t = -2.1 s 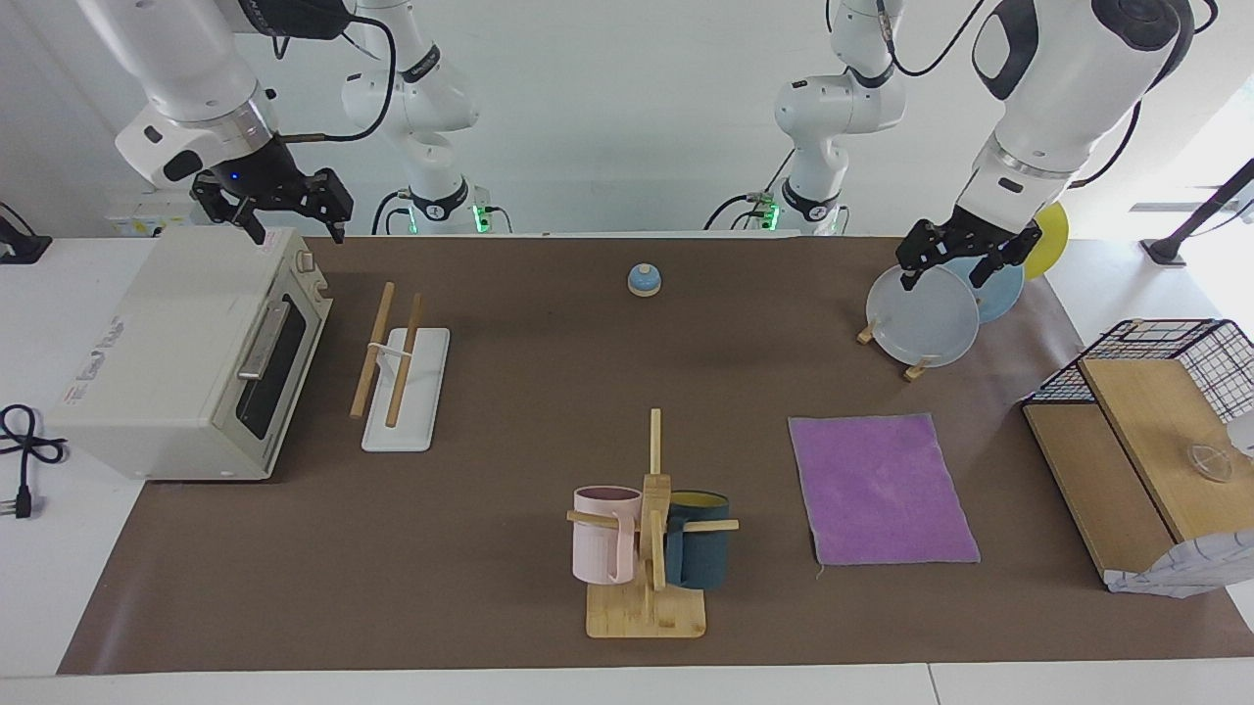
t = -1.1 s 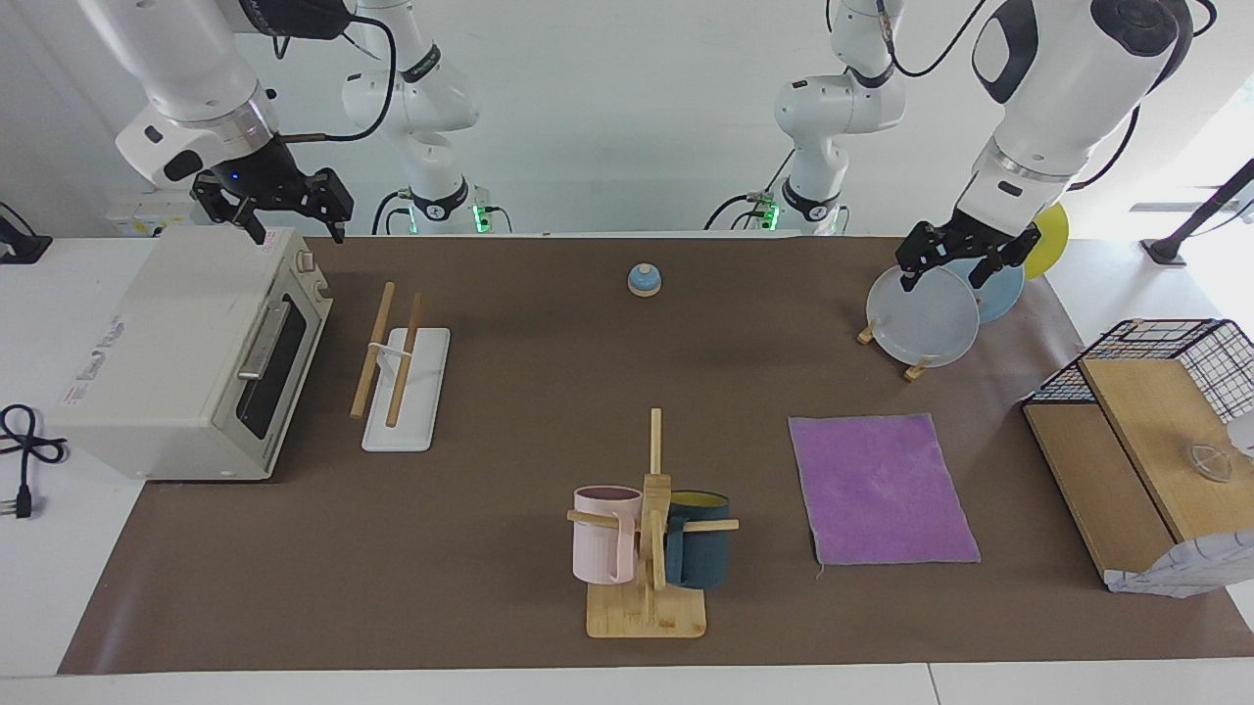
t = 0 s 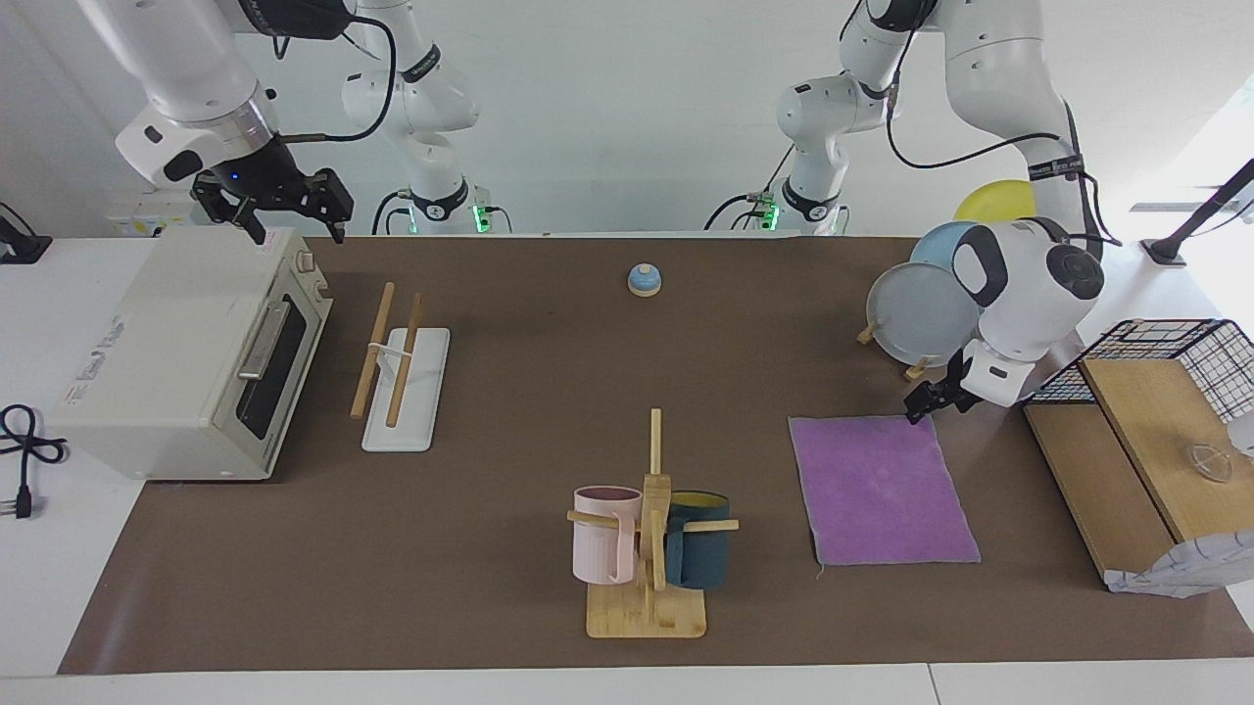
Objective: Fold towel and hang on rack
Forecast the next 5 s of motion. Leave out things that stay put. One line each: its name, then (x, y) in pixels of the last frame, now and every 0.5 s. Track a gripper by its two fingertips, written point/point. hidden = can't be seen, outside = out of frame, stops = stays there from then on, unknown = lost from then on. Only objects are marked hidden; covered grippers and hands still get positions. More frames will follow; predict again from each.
purple and grey towel: (882, 490) (882, 490) (882, 490) (882, 490) (882, 490) (878, 491) (850, 488) (835, 482) stops
robot's left gripper: (915, 420)/(961, 409) (913, 433)/(950, 423) (923, 430)/(941, 424) (927, 426)/(928, 425) (928, 427)/(929, 427) (901, 426)/(902, 426) (815, 410)/(816, 410) (789, 402)/(828, 406) (840, 417)/(890, 417) (832, 440)/(876, 439) (827, 441)/(865, 441)

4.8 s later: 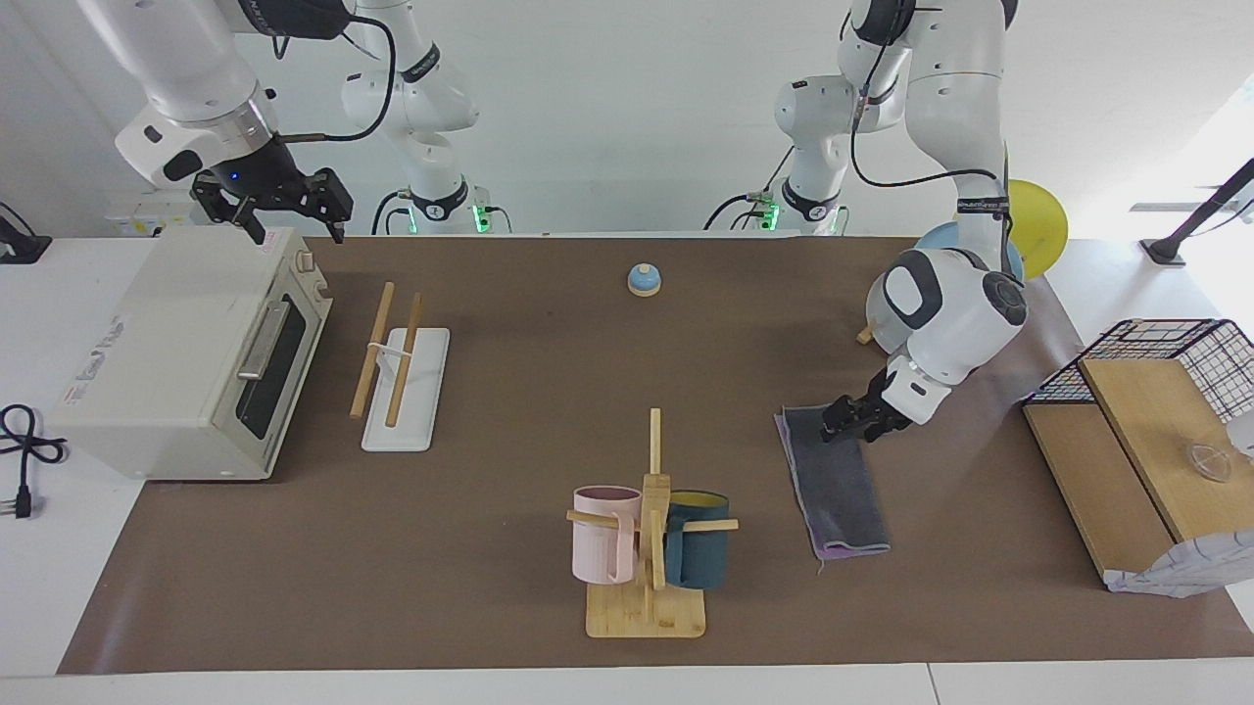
purple and grey towel: (835, 482) (833, 482) (832, 482) (824, 470) (797, 425) (764, 380) (716, 342) (675, 329) stops
robot's left gripper: (827, 440)/(869, 440) (827, 442)/(859, 442) (840, 444)/(843, 444) (841, 441)/(842, 441) (825, 418)/(826, 418) (783, 366)/(783, 365) (741, 321)/(740, 320) (691, 306)/(690, 305) (682, 305)/(681, 304) stops
robot's right gripper: (264, 238)/(337, 238) (264, 238)/(337, 238) (264, 238)/(337, 238) (263, 238)/(337, 238) (260, 244)/(332, 243) (344, 263)/(399, 262) (417, 235)/(449, 251) (531, 231)/(552, 256) (590, 262)/(601, 292) (635, 294)/(641, 327) (634, 316)/(637, 350)

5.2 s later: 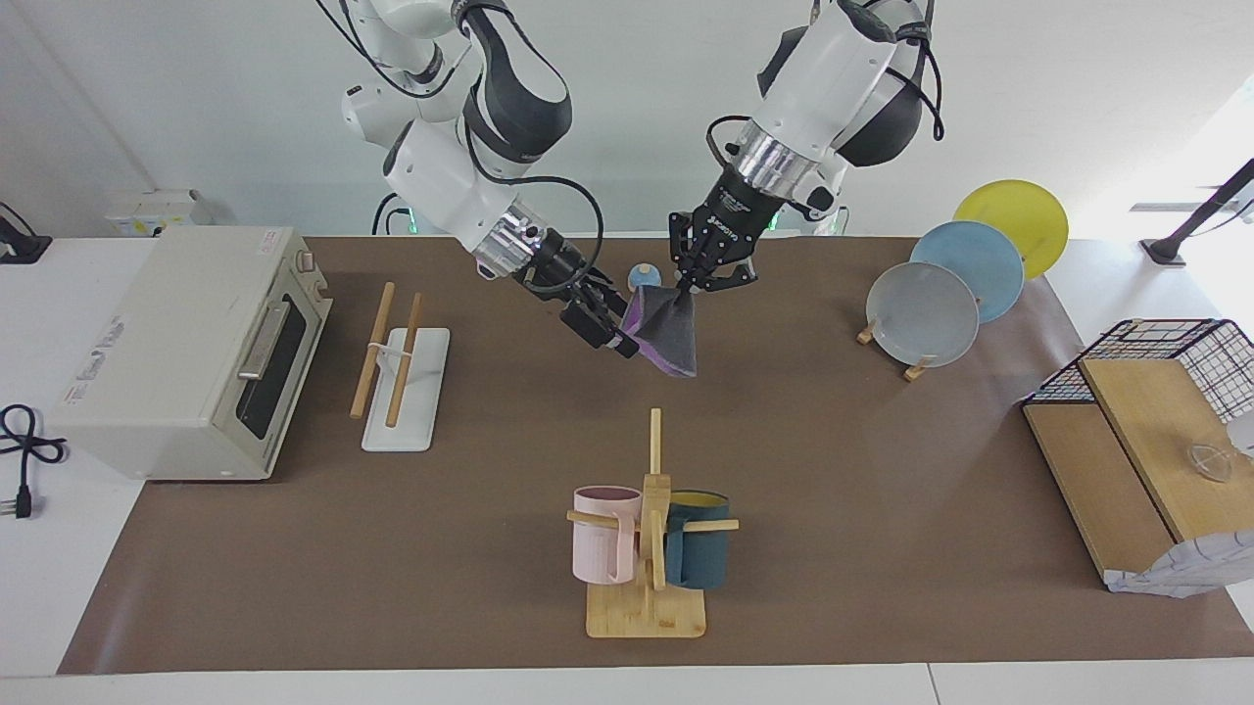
purple and grey towel: (664, 329) (665, 329) (666, 331) (665, 331) (663, 336) (602, 342) (512, 348) (423, 357) (397, 343) (385, 341) (404, 349)
robot's left gripper: (677, 303)/(676, 302) (677, 303)/(676, 302) (677, 303)/(676, 302) (677, 303)/(677, 302) (683, 308)/(673, 299) (710, 319)/(663, 279) (768, 346)/(726, 303) (842, 362)/(820, 320) (901, 360)/(904, 326) (916, 345)/(945, 322) (936, 318)/(988, 304)
robot's right gripper: (632, 318)/(634, 352) (642, 317)/(644, 349) (665, 315)/(670, 340) (670, 331)/(671, 334) (671, 332)/(671, 332) (603, 331)/(604, 331) (517, 328)/(519, 328) (416, 337)/(418, 338) (381, 321)/(382, 321) (348, 322)/(350, 322) (315, 320)/(353, 321)

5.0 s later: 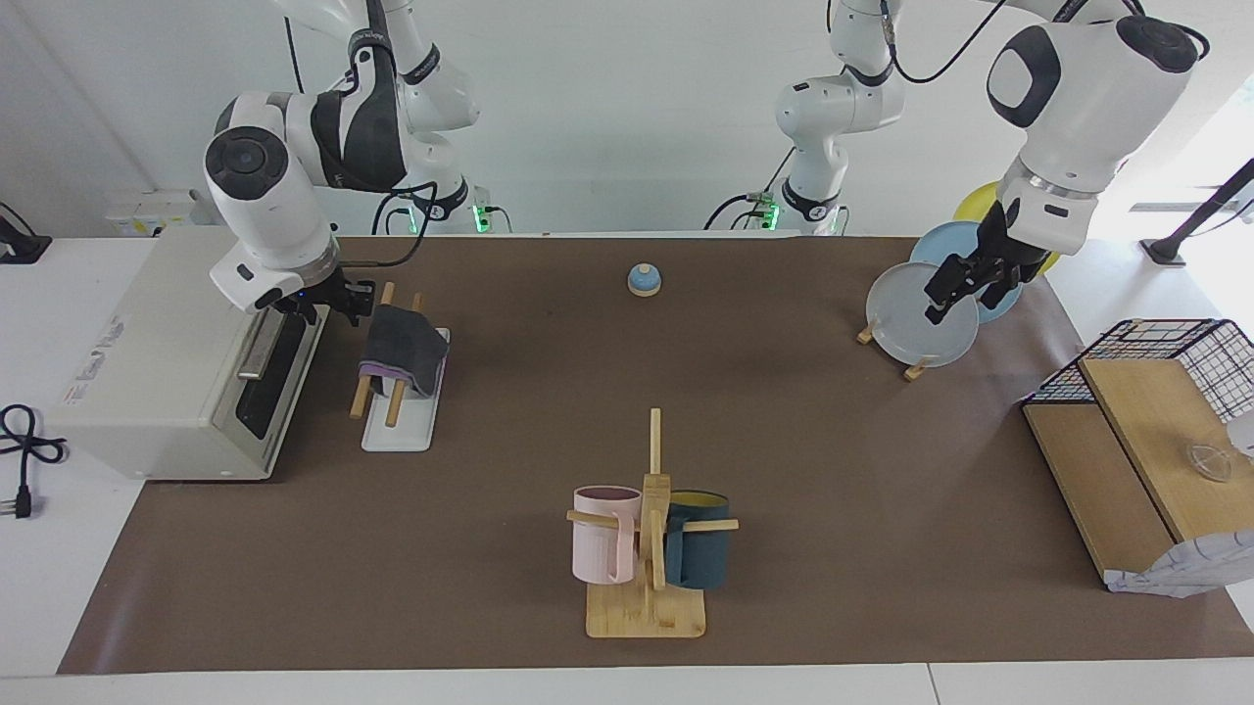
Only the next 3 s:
robot's left gripper: (936, 319)/(986, 305) (932, 278)/(997, 275) stops
robot's right gripper: (316, 320)/(352, 321) (293, 284)/(361, 287) (276, 241)/(348, 244) stops

